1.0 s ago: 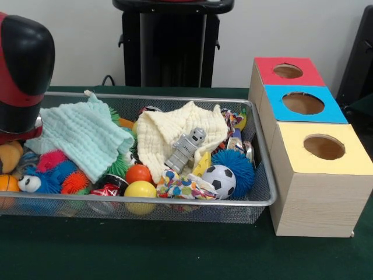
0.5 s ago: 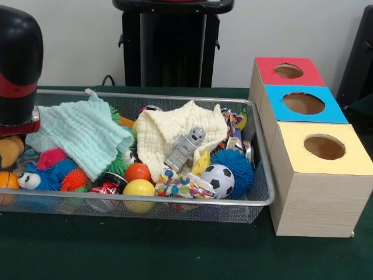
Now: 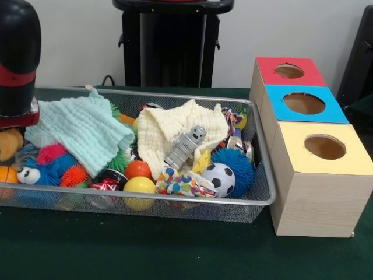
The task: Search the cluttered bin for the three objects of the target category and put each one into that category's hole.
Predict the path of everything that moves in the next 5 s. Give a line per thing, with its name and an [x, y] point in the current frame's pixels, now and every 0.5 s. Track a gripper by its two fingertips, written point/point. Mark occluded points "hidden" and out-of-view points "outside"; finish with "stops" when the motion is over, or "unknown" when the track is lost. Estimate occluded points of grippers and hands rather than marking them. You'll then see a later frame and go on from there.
silver wire mesh bin: [121, 153] [121, 152] [122, 149] [122, 148] [122, 148] [122, 148] [123, 148] [124, 148] [124, 147] [125, 143] [125, 142]
small soccer ball: [218, 180] [219, 179] [219, 176] [220, 174] [220, 174] [220, 174] [221, 175] [225, 178] [227, 180] [239, 193] [242, 197]
mint green cloth: [80, 129] [80, 128] [81, 125] [81, 123] [81, 123] [81, 123] [82, 123] [85, 124] [86, 122] [86, 114] [86, 112]
brown plush toy: [6, 145] [5, 142] [5, 139] [5, 136] [5, 136] [5, 136] [8, 137] [13, 139] [13, 136] [11, 124] [10, 120]
gripper: [10, 149]/[2, 151] [10, 147]/[1, 149] [10, 144]/[1, 145] [10, 142]/[1, 143] [10, 141]/[1, 143] [10, 141]/[1, 143] [19, 141]/[3, 144] [23, 140]/[1, 144] [22, 137]/[1, 141] [18, 126]/outside [17, 121]/outside

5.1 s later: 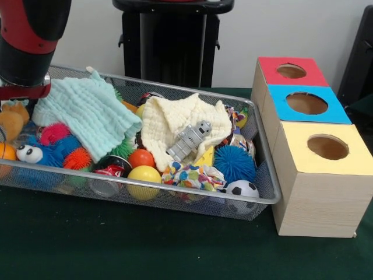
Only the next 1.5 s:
small soccer ball: [242, 197] [236, 195] [230, 194] [227, 193]
gripper: [19, 122]/outside [24, 118]/[3, 121] [29, 117]/[8, 121] [29, 118]/[9, 121]

